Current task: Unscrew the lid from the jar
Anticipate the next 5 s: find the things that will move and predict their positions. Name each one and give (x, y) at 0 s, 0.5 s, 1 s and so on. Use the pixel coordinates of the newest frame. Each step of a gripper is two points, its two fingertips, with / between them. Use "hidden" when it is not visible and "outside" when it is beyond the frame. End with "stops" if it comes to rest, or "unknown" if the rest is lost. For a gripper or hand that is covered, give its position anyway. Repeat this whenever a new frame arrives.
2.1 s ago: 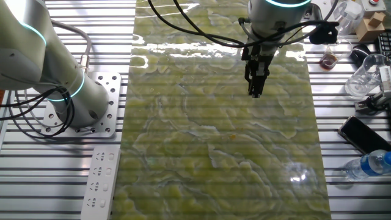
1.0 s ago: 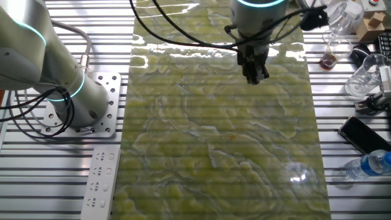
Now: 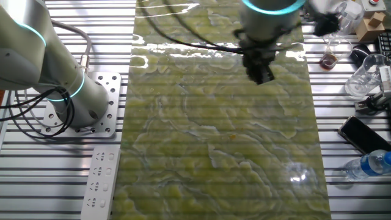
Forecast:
gripper: (251, 78)/(251, 78) (273, 64)/(273, 64) (271, 58)/(271, 58) (271, 57)/(271, 57) (271, 57)/(271, 57) (271, 57)/(271, 57) (272, 57)/(272, 57) (268, 54)/(269, 55) (256, 37)/(261, 52) (257, 21)/(263, 44) (259, 15)/(266, 38)

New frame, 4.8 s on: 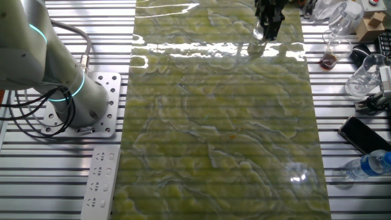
gripper: (258, 17)/(265, 39) (261, 12)/(269, 33) (263, 6)/(271, 27) outside/(273, 21) outside/(279, 18) outside/(277, 17) outside/(280, 18) outside/(280, 17) outside/(281, 13) outside/(277, 13) outside/(278, 12)

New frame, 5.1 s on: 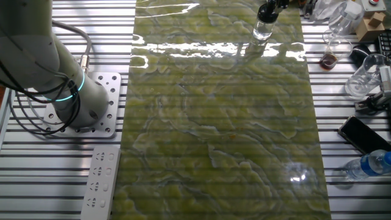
gripper: outside/(278, 13) outside/(275, 16) outside/(274, 19) (266, 3)/(272, 21) (266, 4)/(271, 22) (266, 4)/(271, 22) (267, 7)/(270, 21) (267, 7)/(270, 21) (266, 7)/(271, 21) (264, 7)/(273, 20) (262, 8)/(275, 19)

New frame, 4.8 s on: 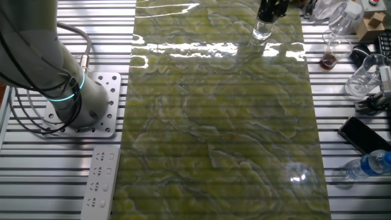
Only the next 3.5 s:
gripper: (263, 8)/(274, 20) (261, 9)/(276, 18) (262, 7)/(278, 15) (262, 6)/(279, 14) (259, 2)/(283, 14) outside/(282, 9) outside/(278, 7) (265, 5)/(268, 8)

